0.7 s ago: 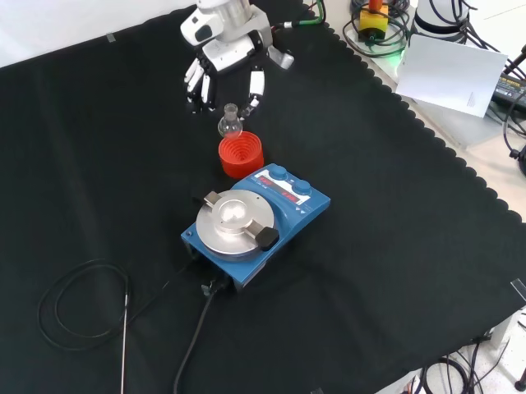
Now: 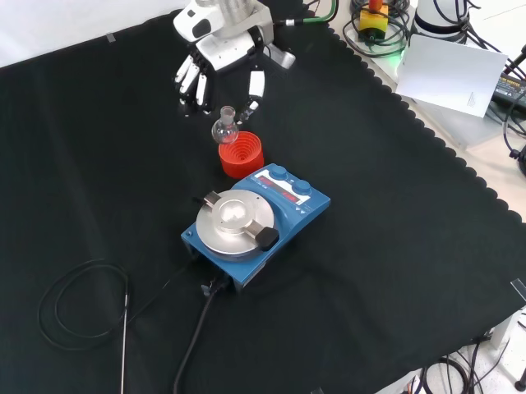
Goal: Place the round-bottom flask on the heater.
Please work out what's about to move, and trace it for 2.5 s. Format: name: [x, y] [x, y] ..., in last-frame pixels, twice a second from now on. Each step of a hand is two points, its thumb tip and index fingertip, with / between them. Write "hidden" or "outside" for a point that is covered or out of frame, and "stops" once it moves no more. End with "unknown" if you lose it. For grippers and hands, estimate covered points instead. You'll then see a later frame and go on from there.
round-bottom glass flask: [225, 127] [219, 152] [227, 180] [237, 198] [236, 204] [233, 205]
five-fingered robot hand: [238, 120]/[216, 115] [233, 142]/[209, 140] [241, 170]/[217, 170] [251, 186]/[228, 190] [250, 191]/[227, 196] [244, 191]/[220, 197]

